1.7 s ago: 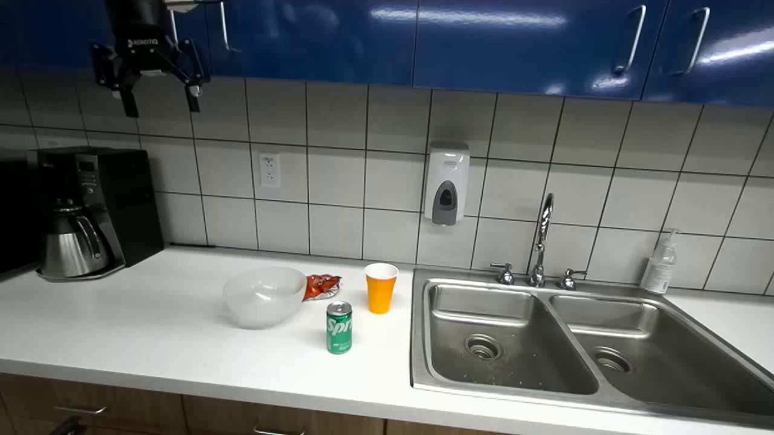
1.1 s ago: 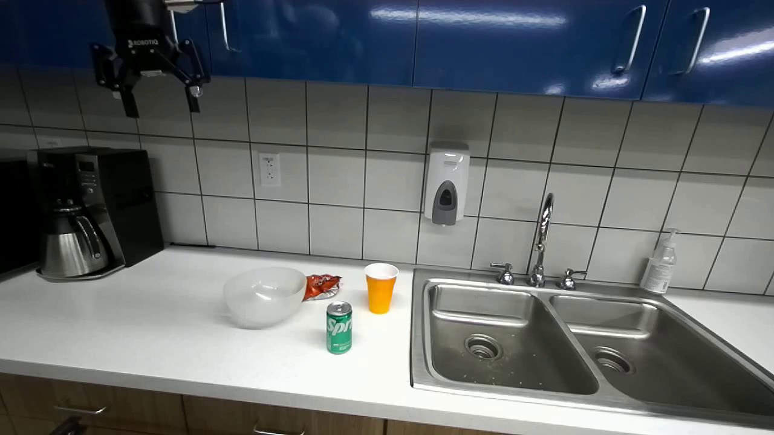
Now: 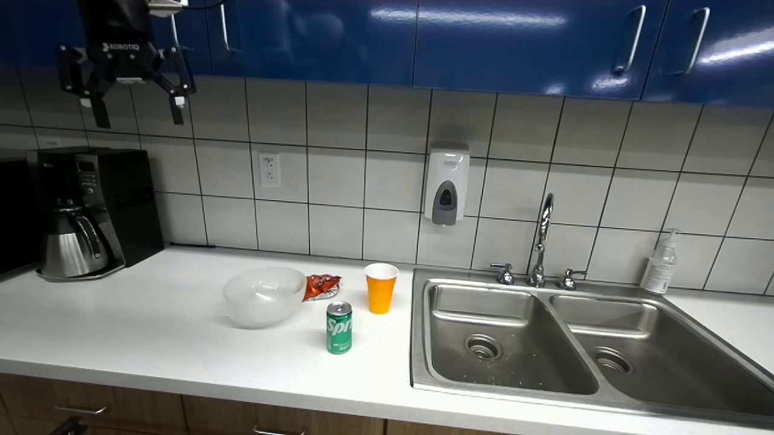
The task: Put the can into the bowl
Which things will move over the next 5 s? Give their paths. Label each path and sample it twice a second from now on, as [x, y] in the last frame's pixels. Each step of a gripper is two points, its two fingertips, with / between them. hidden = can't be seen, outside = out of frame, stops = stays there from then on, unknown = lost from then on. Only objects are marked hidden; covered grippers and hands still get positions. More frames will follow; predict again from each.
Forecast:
gripper: [180, 124]/[110, 127] [197, 148]/[128, 152] [236, 180]/[174, 185] [272, 209]/[217, 214] [301, 240]/[251, 244] [328, 260]/[281, 264] [346, 271]/[302, 275] [356, 285]/[314, 289] [358, 296]/[317, 299] [360, 306]/[322, 307] [360, 312]/[323, 312]

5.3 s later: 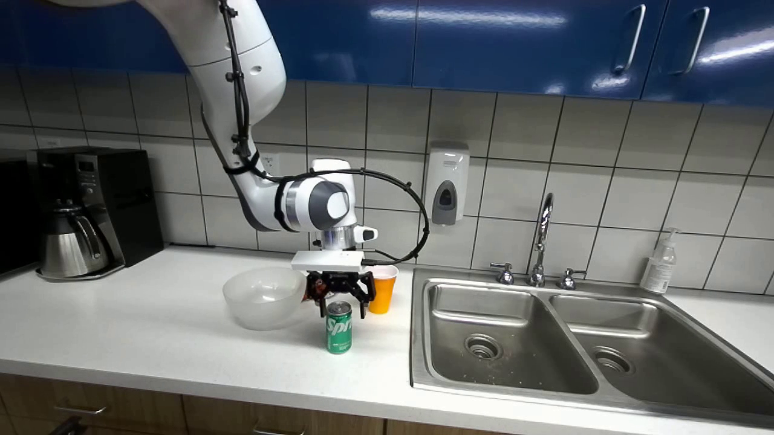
green Sprite can: [339, 327] [339, 327] [341, 327] [344, 317] [341, 295] [330, 273] [317, 256] [298, 254] [279, 253] [268, 268] [257, 285]
gripper: [362, 317]/[325, 317] [361, 323]/[326, 323] [355, 328]/[330, 326] [358, 322]/[333, 321] [361, 294]/[337, 293] [351, 265]/[327, 266] [330, 253]/[306, 254] [310, 250]/[286, 251] [294, 253]/[270, 254] [275, 262]/[250, 263] [268, 282]/[243, 284]

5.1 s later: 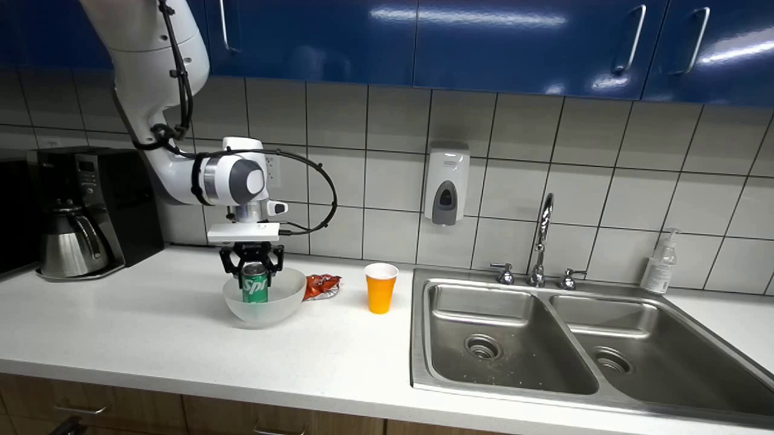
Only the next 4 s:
green Sprite can: [255, 288] [256, 297] [256, 306] stops
gripper: [268, 285]/[244, 287] [270, 302]/[245, 305] [270, 304]/[245, 307] [276, 303]/[239, 307] [277, 297]/[239, 302] [270, 275]/[233, 281] [260, 256]/[222, 262] [247, 251]/[205, 257] [228, 248]/[181, 254]

